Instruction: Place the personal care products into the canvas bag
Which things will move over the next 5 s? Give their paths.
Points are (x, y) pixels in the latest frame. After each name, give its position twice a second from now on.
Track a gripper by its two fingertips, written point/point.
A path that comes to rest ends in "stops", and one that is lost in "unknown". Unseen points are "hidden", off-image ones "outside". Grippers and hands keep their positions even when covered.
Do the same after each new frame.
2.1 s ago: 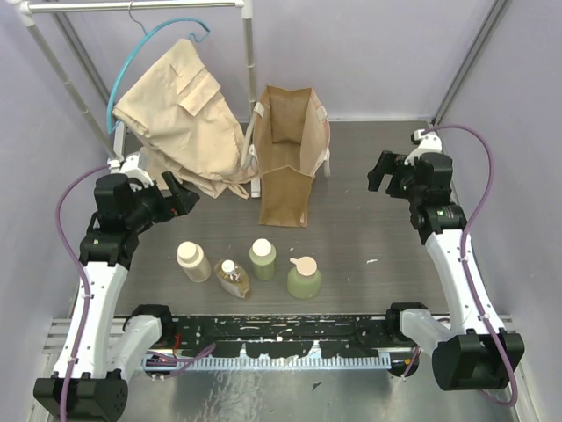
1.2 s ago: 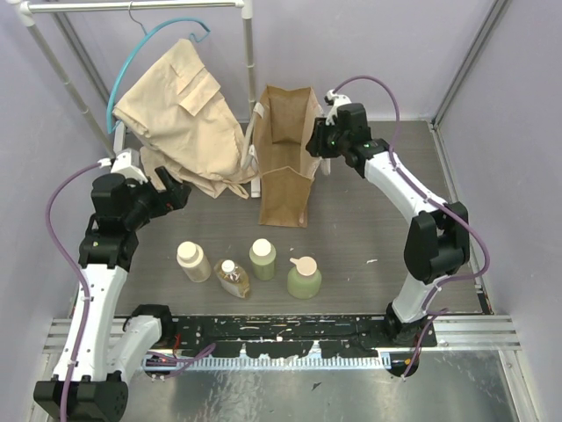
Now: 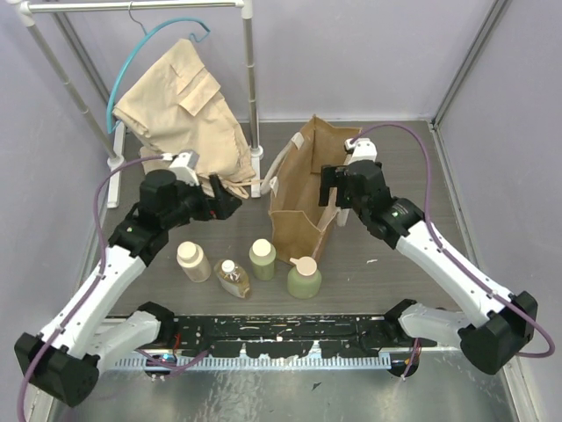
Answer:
green pump bottle: (304, 279) (304, 279) (304, 279) (304, 279) (304, 279) (304, 279) (304, 279) (303, 278) (301, 277) (302, 277) (319, 262)
robot's left gripper: (216, 199)/(240, 200) (259, 172)/(286, 179) (265, 182)/(293, 190) (255, 172)/(286, 179) (252, 168)/(277, 174) (267, 175)/(268, 175) (265, 175)/(266, 175) stops
robot's right gripper: (322, 189)/(355, 187) (330, 192)/(362, 189) (339, 222)/(370, 215) (335, 243)/(363, 236) (325, 252)/(352, 242) (298, 280)/(325, 262) (289, 278)/(315, 261) (296, 279)/(315, 266) (291, 281)/(313, 264) (290, 281)/(309, 265) (313, 269)/(335, 254)

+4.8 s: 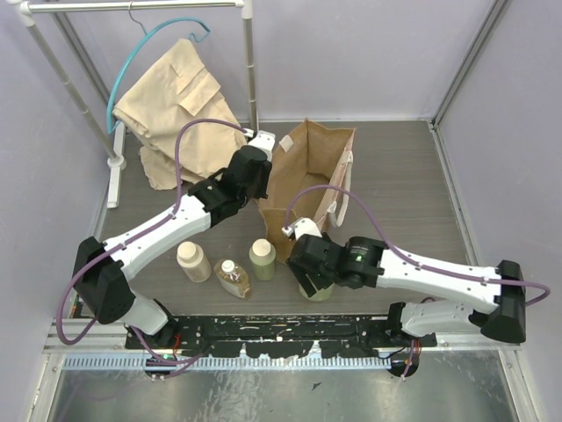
green pump bottle: (316, 280) (327, 224) (329, 154) (322, 156) (307, 191) (293, 201) stops
robot's left gripper: (262, 179)/(264, 179) (262, 179)/(264, 179) (263, 179)/(264, 179) (261, 179)/(263, 179) (260, 181)/(261, 181) (259, 181)/(260, 182) (259, 181)/(260, 182) (257, 182)/(259, 183) (249, 181)/(251, 181) stops
robot's right gripper: (306, 282)/(326, 267) (316, 221)/(343, 207) (316, 140)/(344, 130) (313, 143)/(333, 137) (313, 152)/(313, 152) (315, 160)/(316, 159) (310, 150)/(340, 142) (273, 200)/(303, 181) (276, 251)/(305, 227) (260, 281)/(285, 253) (257, 266)/(280, 240)

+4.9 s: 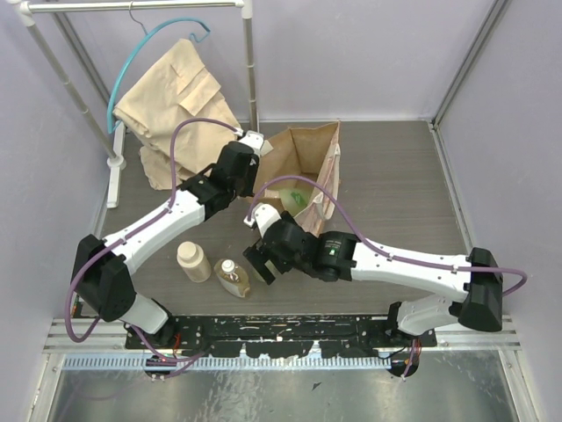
green bottle with cream cap: (263, 261) (263, 261) hidden (263, 261) (263, 261) (263, 261) (264, 261) (277, 264) (297, 248) (311, 194) (314, 173)
robot's right gripper: (260, 266)/(283, 241) (247, 269)/(267, 242) (268, 282)/(287, 257) (270, 283)/(289, 258) (265, 275)/(285, 250) (260, 273)/(279, 247) (254, 270)/(272, 244) (259, 268)/(274, 248) (296, 265)/(317, 247) (312, 192)/(339, 178) (296, 162)/(320, 147)

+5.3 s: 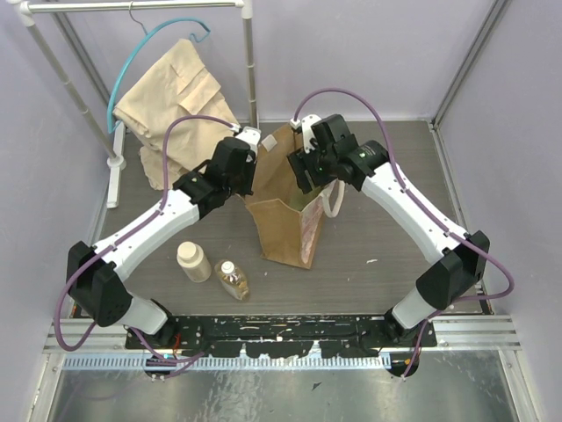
green bottle with cream cap: (314, 178) (311, 179) (307, 182) (314, 185) (321, 187) hidden hidden hidden (325, 180) (320, 177) (316, 181)
robot's right gripper: (299, 184)/(321, 171) (297, 184)/(318, 173) (297, 176)/(317, 167) (299, 178)/(320, 169) (311, 194)/(332, 185) (290, 214)/(310, 201) (288, 218)/(308, 206) (309, 196)/(331, 187) (315, 178)/(336, 170) (310, 170)/(331, 161) (305, 180)/(324, 171)

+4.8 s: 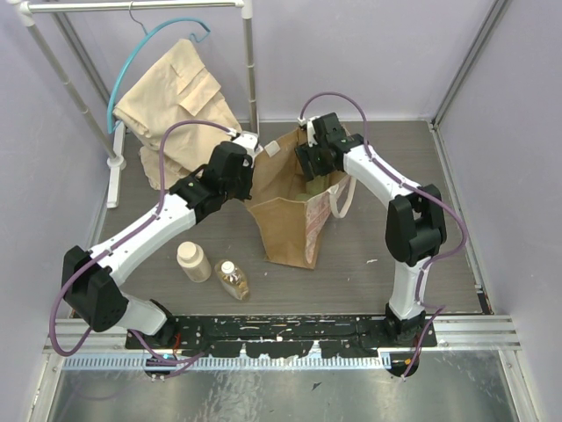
clear amber bottle: (232, 280) (232, 280) (232, 280) (232, 280) (232, 280) (232, 280) (232, 280) hidden hidden hidden (287, 258)
robot's right gripper: (308, 177)/(328, 168) (303, 182)/(323, 173) (304, 178)/(330, 166) (314, 163)/(347, 151) (306, 247)/(334, 226) (260, 299)/(280, 269) (239, 303)/(257, 274) (223, 296)/(241, 266) (223, 284)/(234, 268) (243, 286)/(255, 271) (287, 278)/(303, 263)

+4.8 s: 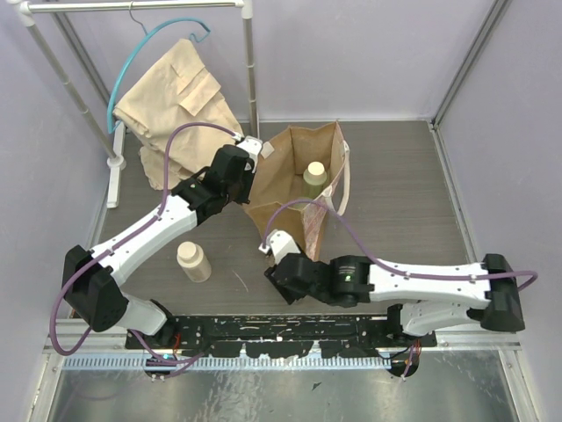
brown canvas bag: (297, 191) (297, 191) (298, 194) (300, 195) (299, 194) (296, 193) (295, 194) (294, 196) (294, 200) stops
green pump bottle: (299, 208) hidden hidden hidden hidden (299, 208) hidden hidden hidden (294, 230) (294, 230)
clear amber bottle: (283, 274) (297, 222) (302, 178) (300, 161) (301, 155) (297, 169) (290, 190) (286, 207) (282, 213) (273, 217) (268, 219)
robot's right gripper: (280, 285)/(294, 270) (295, 241)/(312, 226) (290, 180)/(308, 167) (299, 163)/(315, 152) (291, 152)/(306, 141) (289, 171)/(303, 160) (287, 211)/(298, 199) (282, 226)/(291, 214) (280, 234)/(289, 220) (270, 232)/(279, 218) (263, 225)/(273, 212)

